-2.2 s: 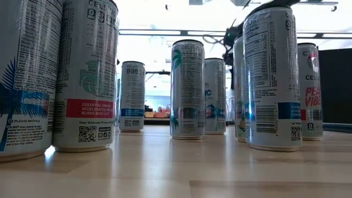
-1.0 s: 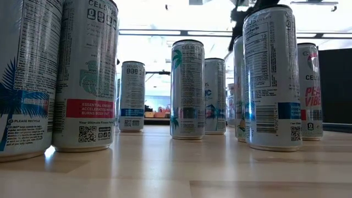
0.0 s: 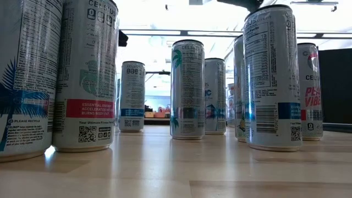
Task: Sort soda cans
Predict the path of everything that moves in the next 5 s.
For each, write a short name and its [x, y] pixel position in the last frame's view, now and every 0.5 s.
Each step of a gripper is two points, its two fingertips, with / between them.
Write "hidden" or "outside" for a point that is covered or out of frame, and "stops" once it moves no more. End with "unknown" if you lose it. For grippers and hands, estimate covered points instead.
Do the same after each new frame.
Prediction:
robot's left gripper: [127, 36]/[128, 31] [129, 30]/[129, 25] [130, 26]/[129, 21] [130, 26]/[130, 20] [130, 25]/[130, 19] stops
robot's right gripper: outside outside outside outside outside/[201, 7] outside/[219, 13] outside/[216, 18] outside/[212, 10] outside outside outside

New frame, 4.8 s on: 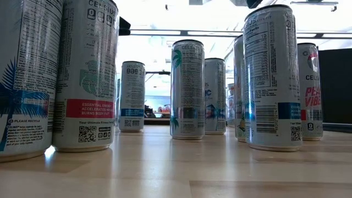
white Celsius can with yellow-green accents: [251, 88] [251, 88] [251, 88] [250, 86] [248, 85] [247, 83] [254, 80] [259, 79] hidden hidden hidden
robot's right gripper: outside [260, 5]/[239, 33] [271, 28]/[241, 40] [270, 42]/[238, 52] [261, 45]/[231, 57] [248, 50]/[233, 58] [247, 68]/[242, 71] [249, 71]/[247, 72] [259, 78]/[257, 80] [257, 71]/[257, 76] [274, 73]/[273, 75]

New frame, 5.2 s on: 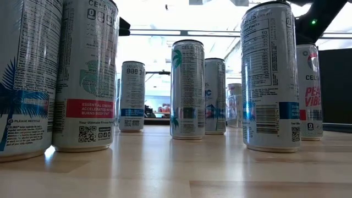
white Celsius can with yellow-green accents: hidden hidden hidden hidden hidden hidden hidden hidden [252, 74] [250, 48] hidden
robot's right gripper: [275, 75]/[278, 74] [276, 75]/[280, 74] [286, 80]/[289, 80] [287, 75]/[298, 84] [269, 80]/[282, 87] [259, 81]/[272, 86] [255, 83]/[267, 86] [250, 83]/[257, 86] [241, 58]/[247, 63] [236, 29]/[244, 32] [244, 61]/[252, 61]

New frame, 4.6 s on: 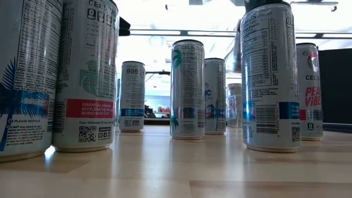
white Celsius can with yellow-green accents: [249, 42] hidden [247, 97] [242, 103] [240, 103] [238, 103] stops
robot's left gripper: [130, 24]/[130, 18] [130, 25]/[130, 18] [131, 24]/[130, 17] [130, 24]/[130, 17] [130, 24]/[130, 18] [130, 25]/[130, 18] [130, 25]/[130, 18] [130, 24]/[130, 18] [130, 24]/[130, 18] [130, 25]/[130, 18] [134, 12]/[134, 5]
robot's right gripper: [239, 32]/[247, 34] [241, 65]/[249, 67] [236, 79]/[244, 82] [232, 89]/[241, 92] [229, 88]/[240, 92] [226, 85]/[237, 90] [226, 85]/[237, 90] [222, 81]/[232, 87] [226, 69]/[236, 75] [236, 25]/[241, 34] [224, 12]/[230, 20]

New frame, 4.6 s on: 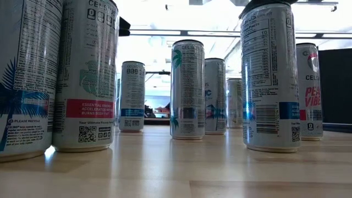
Celsius Peach Vibe can: [305, 92] [305, 92] [305, 92] [305, 92] [305, 92] [305, 92] [305, 92] hidden hidden hidden [351, 85]
robot's left gripper: [130, 25]/[130, 18] [134, 3]/outside outside [133, 13]/[132, 6] [137, 16]/[136, 11] stops
robot's right gripper: [237, 18]/[241, 28] [223, 8]/[229, 15] outside/[231, 4] outside/[275, 19] [288, 15]/[278, 32] [294, 23]/[282, 47] [294, 52]/[281, 63] [294, 48]/[286, 56] outside outside outside

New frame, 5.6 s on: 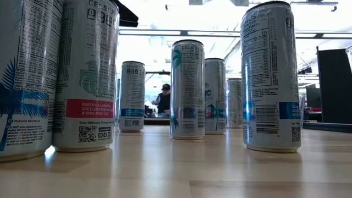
watermelon Celsius can with red band: [86, 74] [86, 74] [86, 74] [86, 74] [86, 74] [90, 74] [93, 75] [103, 75] [153, 97] [182, 118] [187, 122]
robot's left gripper: [138, 15]/[138, 10] [138, 15]/[138, 10] [138, 15]/[138, 10] outside [85, 30]/[70, 17] [87, 32]/[74, 11] [95, 33]/[87, 15] [95, 46]/[86, 28] [95, 43]/[85, 24] [96, 43]/[85, 24] [101, 43]/[94, 26]
robot's right gripper: outside outside outside outside outside/[107, 5] outside/[90, 19] [87, 2]/[90, 29] [81, 4]/[96, 25] [92, 24]/[110, 37] [138, 32]/[149, 52] [167, 71]/[182, 83]

